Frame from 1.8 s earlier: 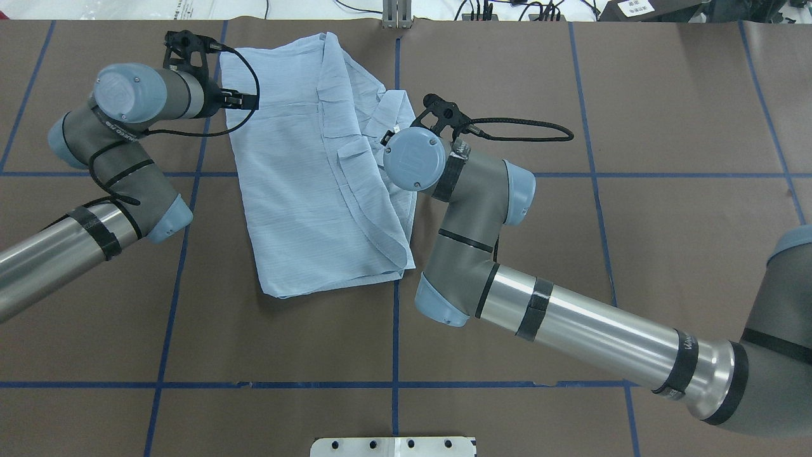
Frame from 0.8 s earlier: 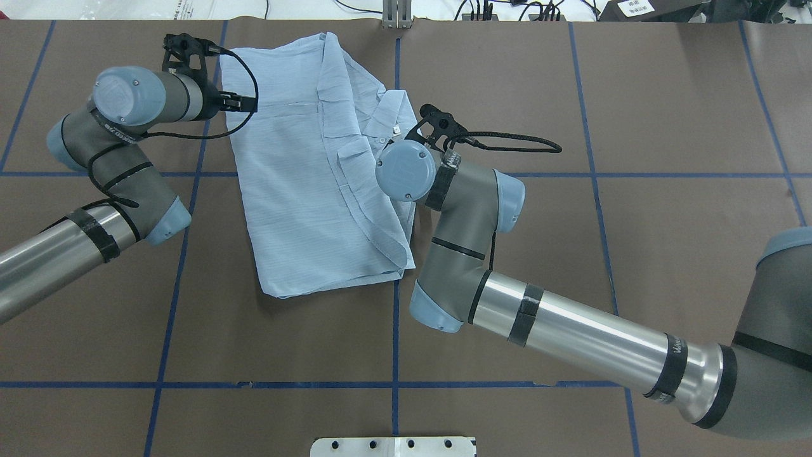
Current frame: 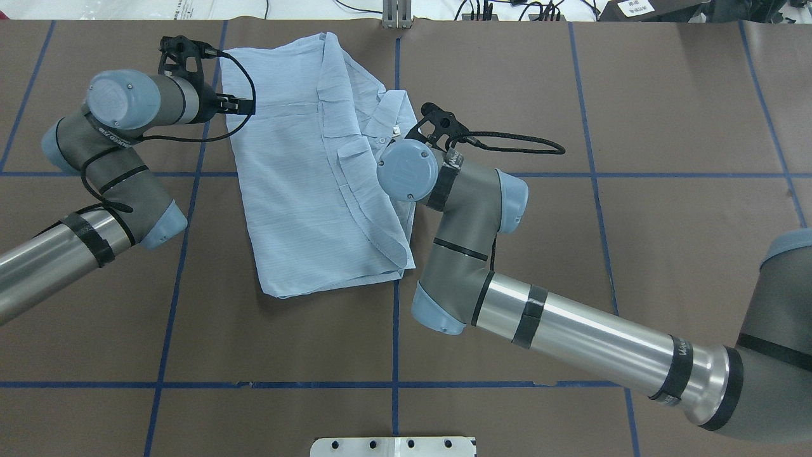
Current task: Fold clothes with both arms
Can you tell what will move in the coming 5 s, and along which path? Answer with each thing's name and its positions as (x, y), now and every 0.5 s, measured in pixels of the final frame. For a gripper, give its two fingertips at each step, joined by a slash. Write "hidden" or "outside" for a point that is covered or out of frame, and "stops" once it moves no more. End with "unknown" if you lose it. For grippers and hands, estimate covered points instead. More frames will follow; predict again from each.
light blue shirt: (320, 168) (348, 181) (368, 191) (383, 199) stops
robot's left gripper: (210, 99)/(251, 106) (210, 99)/(251, 106) (211, 99)/(251, 106) (213, 100)/(254, 107) (217, 107)/(256, 115) (197, 113)/(235, 125) (189, 115)/(227, 127) stops
robot's right gripper: (419, 165)/(419, 165) (453, 187)/(453, 187) (485, 217)/(485, 217) (491, 212)/(492, 213) (450, 201)/(475, 210) (392, 227)/(439, 233) (388, 259)/(434, 253) (398, 266)/(441, 255) (404, 266)/(447, 254) (424, 262)/(466, 248) (479, 247)/(522, 231)

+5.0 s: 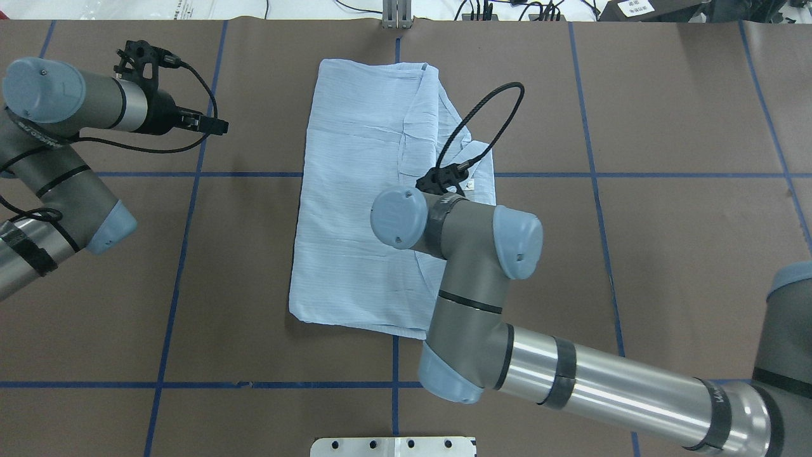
robot's right gripper: (486, 246)/(529, 230) (511, 237)/(558, 222) (437, 258)/(484, 247) (421, 302)/(459, 289) (431, 304)/(454, 294) (443, 290)/(445, 289) (456, 282)/(456, 281) (495, 290)/(499, 289) (469, 269)/(506, 265) (425, 220)/(472, 215) (421, 216)/(465, 208)

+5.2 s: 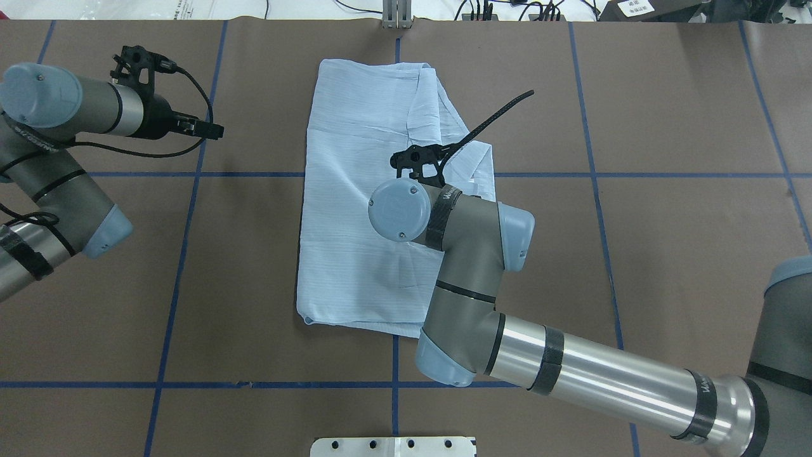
robot's right gripper: (422, 216)/(466, 208) (425, 216)/(468, 207) (447, 202)/(489, 190) (482, 182)/(525, 169) (428, 202)/(472, 190) (414, 226)/(456, 212) (427, 220)/(467, 203) (429, 213)/(469, 195) (429, 211)/(469, 193) (441, 211)/(481, 192) (487, 193)/(527, 172)

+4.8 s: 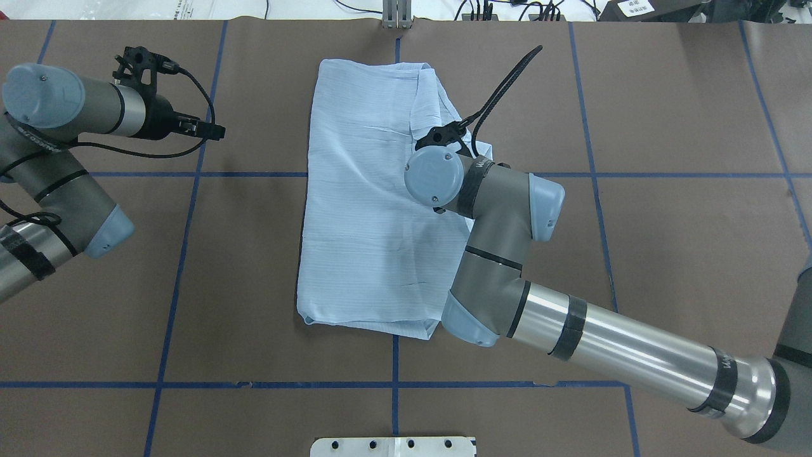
robot's left gripper: (185, 121)/(223, 133) (186, 122)/(223, 134) (191, 119)/(229, 129) (238, 151)/(277, 154) (285, 248)/(331, 247) (291, 284)/(334, 283) (292, 292)/(329, 291) (305, 297)/(320, 297) (316, 296)/(316, 296) stops
robot's right gripper: (461, 201)/(501, 181) (512, 190)/(554, 169) (521, 170)/(569, 155) (516, 159)/(568, 159) (539, 172)/(587, 180) (536, 173)/(584, 181) (533, 174)/(581, 182) (531, 176)/(579, 185) (488, 200)/(529, 221) (436, 276)/(457, 299) (417, 298)/(435, 324)

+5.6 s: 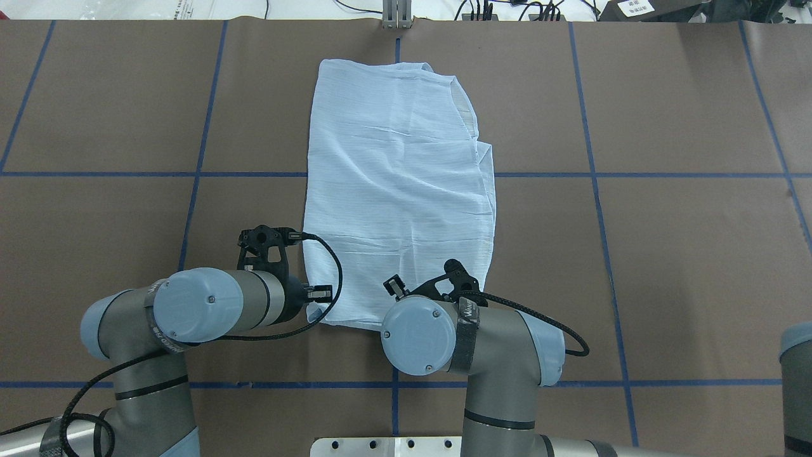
light blue shirt: (393, 199) (393, 199) (393, 199) (393, 199) (393, 199) (393, 201) (393, 209) (384, 228) (362, 241) (344, 220) (344, 204)
robot's left gripper: (317, 293)/(317, 293) (317, 293)/(317, 293) (317, 292)/(317, 292) (317, 292)/(317, 292) (317, 292)/(317, 292) (319, 291)/(320, 291) (329, 295)/(329, 295) (312, 318)/(312, 318) (299, 263)/(300, 263) (258, 166)/(259, 166) (265, 133)/(266, 133)
robot's right gripper: (405, 298)/(423, 325) (407, 301)/(427, 330) (408, 303)/(429, 332) (409, 302)/(429, 330) (410, 303)/(423, 324) (414, 307)/(414, 308) (425, 294)/(426, 294) (445, 321)/(445, 321) (426, 274)/(426, 274) (392, 193)/(392, 193) (376, 143)/(376, 143)

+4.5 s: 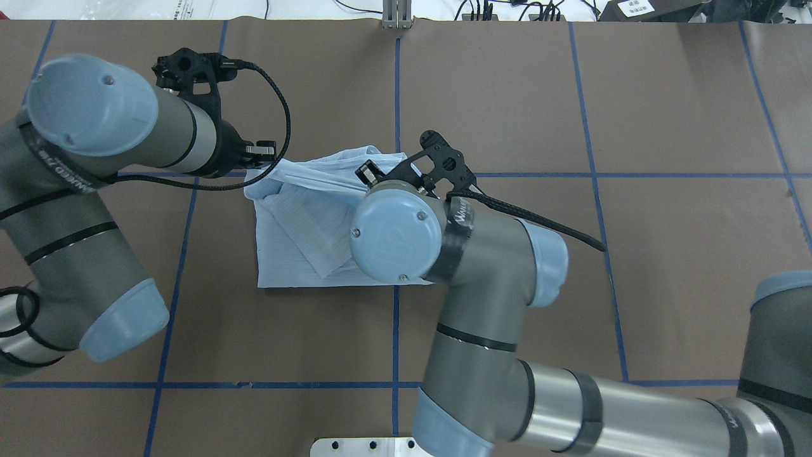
light blue shirt: (344, 221) (344, 204) (340, 195) stops
robot's left gripper: (259, 168)/(259, 168) (265, 133)/(265, 133) (261, 130)/(262, 130) (235, 108)/(270, 113) (179, 87)/(221, 105) (169, 86)/(211, 104) (167, 85)/(210, 104) (167, 85)/(209, 103) (166, 86)/(208, 104) (160, 89)/(203, 108) (149, 97)/(192, 115)
robot's right gripper: (393, 196)/(393, 196) (376, 143)/(376, 144) (379, 119)/(391, 128) (348, 107)/(388, 133) (315, 169)/(358, 189) (301, 207)/(343, 221) (295, 218)/(330, 229) (303, 224)/(316, 228) (309, 209)/(309, 209) (342, 136)/(342, 136) (372, 96)/(372, 96)

